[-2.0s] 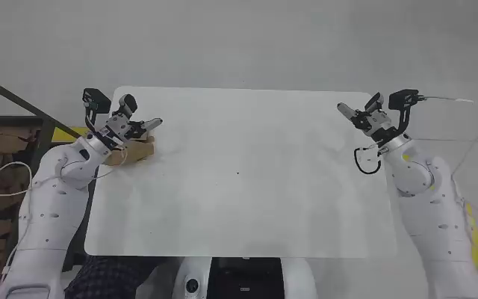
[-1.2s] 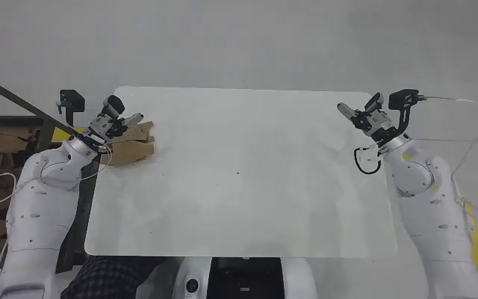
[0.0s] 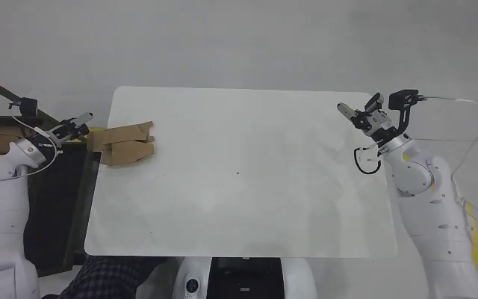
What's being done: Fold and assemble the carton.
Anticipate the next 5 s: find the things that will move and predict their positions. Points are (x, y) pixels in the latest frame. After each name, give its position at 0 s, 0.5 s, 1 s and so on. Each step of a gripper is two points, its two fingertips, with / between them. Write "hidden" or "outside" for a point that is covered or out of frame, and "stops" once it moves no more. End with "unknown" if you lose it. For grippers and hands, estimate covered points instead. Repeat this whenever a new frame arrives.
brown cardboard carton: (124, 143) (124, 143) (124, 143) (124, 138) (126, 126) (140, 108) (184, 94) (225, 99) (233, 104) (241, 109) (248, 116)
robot's left gripper: (84, 124)/(90, 113) (66, 139)/(77, 116) (78, 151)/(94, 128) (95, 141)/(99, 134) (88, 116)/(88, 116) (108, 90)/(108, 90) (158, 68)/(158, 67) (210, 72)/(210, 72) (227, 81)/(227, 81) (228, 82)/(228, 82) (232, 86)/(232, 86)
robot's right gripper: (338, 106)/(369, 95) (338, 106)/(369, 95) (338, 106)/(369, 95) (338, 106)/(369, 95) (338, 106)/(369, 95) (338, 106)/(369, 95) (338, 106)/(369, 95) (338, 106)/(369, 95) (338, 106)/(369, 95) (338, 106)/(369, 95) (326, 114)/(346, 109)

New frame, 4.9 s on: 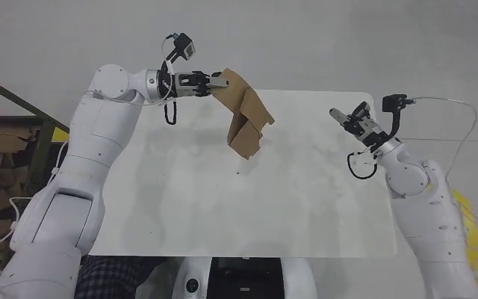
brown cardboard carton: (245, 113) (258, 130) (263, 131) (263, 131) (262, 131) (262, 132) (261, 133) (259, 134) (265, 126) (277, 108) (273, 103)
robot's left gripper: (229, 83)/(229, 83) (244, 99)/(244, 99) (250, 98)/(250, 98) (250, 99)/(250, 98) (254, 97)/(254, 97) (241, 95)/(241, 94) (238, 98)/(238, 98) (240, 95)/(240, 95) (232, 102)/(229, 85) (233, 116)/(223, 90) (250, 128)/(245, 103)
robot's right gripper: (330, 111)/(354, 105) (311, 122)/(313, 123) (309, 126)/(308, 127) (307, 133)/(290, 137) (297, 139)/(280, 141) (313, 134)/(286, 134) (319, 129)/(290, 130) (289, 133)/(287, 134) (294, 130)/(294, 130) (310, 111)/(310, 111) (298, 113)/(298, 113)

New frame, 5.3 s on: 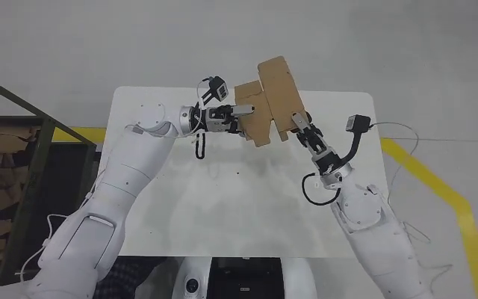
brown cardboard carton: (269, 103) (264, 113) (259, 124) (260, 153) (260, 166) (265, 160) (274, 134) (276, 122) (274, 123) (266, 128) (250, 139)
robot's left gripper: (255, 127)/(252, 107) (254, 114)/(254, 114) (241, 128)/(241, 128) (244, 162)/(244, 162) (241, 174)/(241, 174) (240, 170)/(243, 170) (230, 143)/(223, 130) (239, 132)/(235, 118) (246, 128)/(244, 115) (246, 116)/(246, 115) (232, 129)/(232, 129)
robot's right gripper: (293, 114)/(293, 114) (299, 112)/(298, 114) (321, 125)/(306, 131) (302, 144)/(289, 146) (291, 147)/(281, 149) (282, 150)/(282, 150) (304, 119)/(304, 119) (296, 124)/(296, 124) (298, 122)/(297, 122) (295, 123)/(293, 126) (313, 135)/(295, 142)

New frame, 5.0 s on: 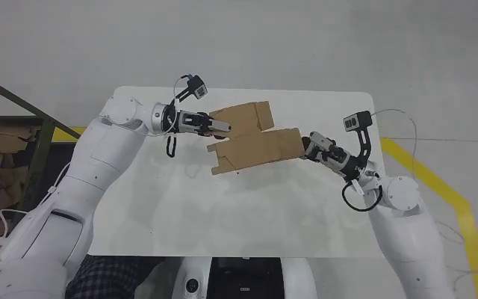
brown cardboard carton: (250, 139) (249, 158) (249, 159) (249, 160) (251, 157) (255, 151) (254, 151) (253, 151) stops
robot's left gripper: (232, 129)/(232, 129) (231, 145)/(231, 144) (233, 146)/(233, 146) (234, 147)/(234, 147) (233, 146)/(233, 143) (225, 142)/(221, 132) (224, 136)/(216, 126) (225, 136)/(216, 126) (227, 133)/(221, 124) (232, 131)/(231, 129) (232, 131)/(232, 130)
robot's right gripper: (313, 135)/(295, 142) (298, 157)/(284, 158) (281, 169)/(274, 170) (273, 171)/(273, 171) (275, 168)/(275, 168) (278, 164)/(278, 164) (277, 164)/(277, 164) stops

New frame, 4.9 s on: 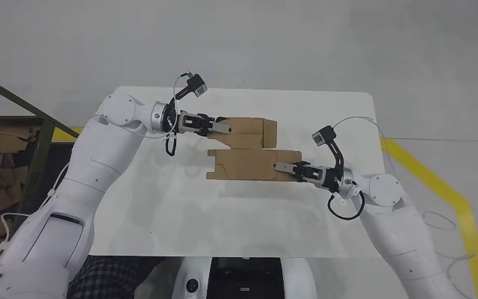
brown cardboard carton: (250, 151) (247, 151) (245, 151) (245, 153) (243, 154) (247, 158) (250, 162) (253, 164) (254, 164) (253, 165) (251, 167)
robot's left gripper: (232, 130)/(232, 130) (230, 127)/(230, 127) (232, 136)/(232, 136) (237, 143)/(237, 142) (237, 143)/(237, 143) (238, 148)/(238, 148) (241, 152)/(241, 152) (242, 153)/(242, 152) (236, 150)/(224, 137) (241, 150)/(221, 135) (247, 156)/(234, 143)
robot's right gripper: (274, 165)/(273, 165) (291, 154)/(287, 157) (306, 147)/(291, 148) (289, 148)/(272, 148) (280, 151)/(262, 152) (274, 149)/(259, 153) (261, 155)/(254, 157) (255, 161)/(255, 161) (257, 157)/(257, 157) (255, 158)/(255, 158) (250, 159)/(250, 160)

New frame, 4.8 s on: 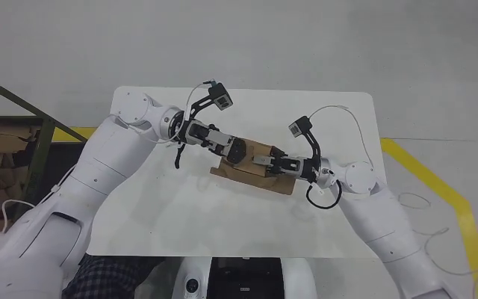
brown cardboard carton: (252, 166) (249, 169) (255, 164) (256, 167) (252, 173) (247, 178) (259, 161) (271, 144) stops
robot's left gripper: (245, 155)/(229, 141) (249, 159)/(240, 151) (241, 146)/(227, 134) (235, 142)/(223, 130) (241, 143)/(228, 130) (242, 143)/(230, 132) (239, 144)/(227, 133) (241, 150)/(228, 140) (245, 155)/(234, 145) (246, 149)/(236, 139) (243, 146)/(231, 136)
robot's right gripper: (252, 159)/(252, 159) (249, 161)/(249, 161) (256, 158)/(256, 158) (256, 163)/(256, 163) (246, 175)/(246, 175) (248, 170)/(248, 170) (260, 151)/(260, 151) (271, 136)/(270, 136) (271, 133)/(270, 134) (262, 142)/(262, 142) (268, 137)/(268, 137)

